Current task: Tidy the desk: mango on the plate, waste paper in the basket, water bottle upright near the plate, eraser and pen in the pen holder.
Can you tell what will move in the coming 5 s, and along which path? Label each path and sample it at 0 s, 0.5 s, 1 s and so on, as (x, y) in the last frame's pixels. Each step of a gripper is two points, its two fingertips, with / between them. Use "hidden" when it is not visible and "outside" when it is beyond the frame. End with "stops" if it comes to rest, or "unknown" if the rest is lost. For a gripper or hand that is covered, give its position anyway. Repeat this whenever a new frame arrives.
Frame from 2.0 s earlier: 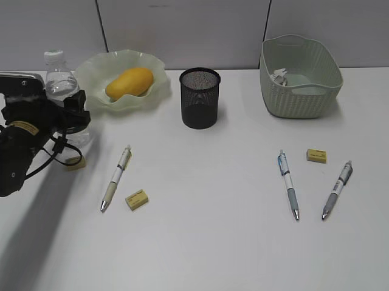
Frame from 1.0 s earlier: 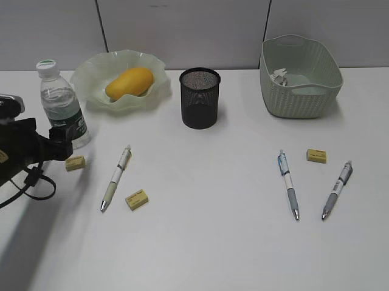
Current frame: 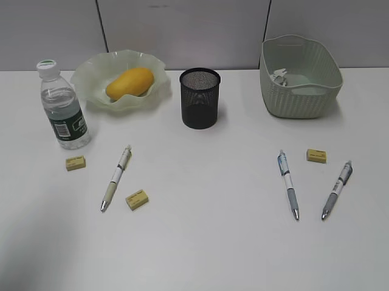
robot's right gripper: outside outside outside outside outside outside outside (348, 175)/(383, 179) (334, 187)/(367, 194) (336, 185)/(368, 195) (333, 184)/(356, 193)

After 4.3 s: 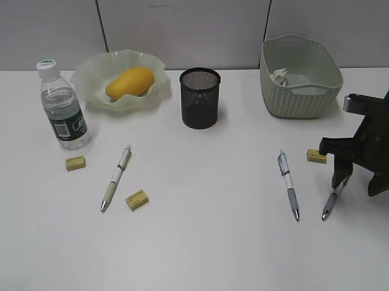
gray and white pen: (337, 190) (337, 190) (339, 191) (342, 193) (332, 165) (301, 92) (270, 19) (236, 3) (210, 27) (197, 43) (199, 71)
robot's right gripper: (338, 184)/(371, 193) (332, 187)/(363, 198) (332, 187)/(354, 196) (340, 192)/(348, 195) (346, 172)/(354, 175) (348, 76)/(356, 78) outside outside (207, 21)/(213, 21) (194, 43)/(200, 43) (193, 54)/(203, 52)

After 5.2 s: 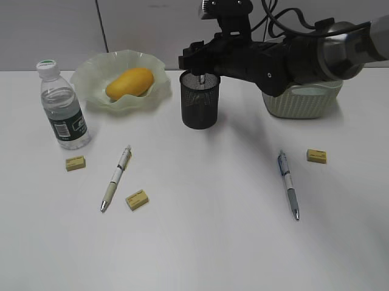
robot's right gripper: (188, 54)/(208, 52) (210, 71)/(233, 67) (264, 121)/(290, 113) (298, 110)/(329, 100) (339, 97)/(375, 88) outside outside stops

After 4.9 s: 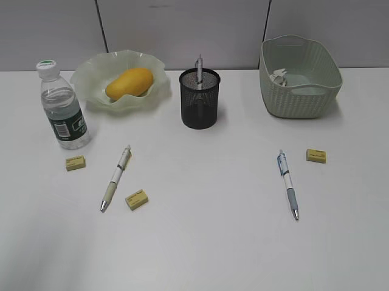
beige and white pen: (116, 178) (116, 178) (116, 178) (116, 178) (116, 178) (116, 178) (116, 178) (113, 177) (110, 172) (123, 128) (163, 43)
robot's left gripper: outside outside (50, 141)/(72, 139) (84, 141)/(107, 143) (95, 162)/(116, 165) (107, 164)/(126, 167) (109, 169)/(125, 172) (109, 173)/(117, 174) (109, 172)/(115, 174) (120, 124)/(126, 125) (160, 37)/(166, 36)

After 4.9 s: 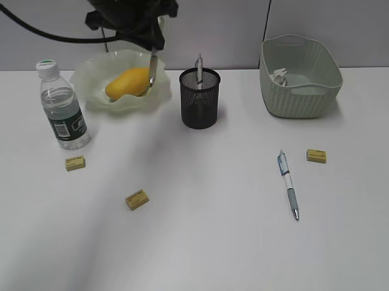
beige and white pen: (156, 49) (196, 14) (204, 42) (204, 61) (204, 90) stops
robot's left gripper: (155, 46)/(161, 45) (197, 4)/(203, 3) (204, 36)/(209, 37) (204, 55)/(209, 56) (195, 59)/(212, 62) (181, 47)/(200, 51) (133, 88)/(160, 97) (120, 69)/(149, 77) (48, 118)/(79, 131) outside outside

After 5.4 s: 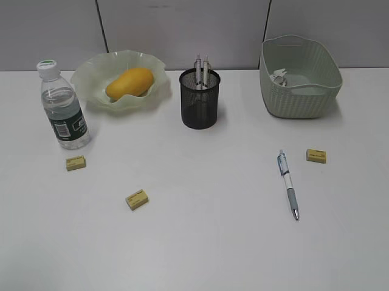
robot's right gripper: outside outside outside outside (374, 205)/outside (297, 184)/(333, 178) (281, 177)/(312, 175) (280, 178)/(308, 177) (279, 183)/(301, 183) (286, 183)/(293, 183) (280, 172)/(286, 172)

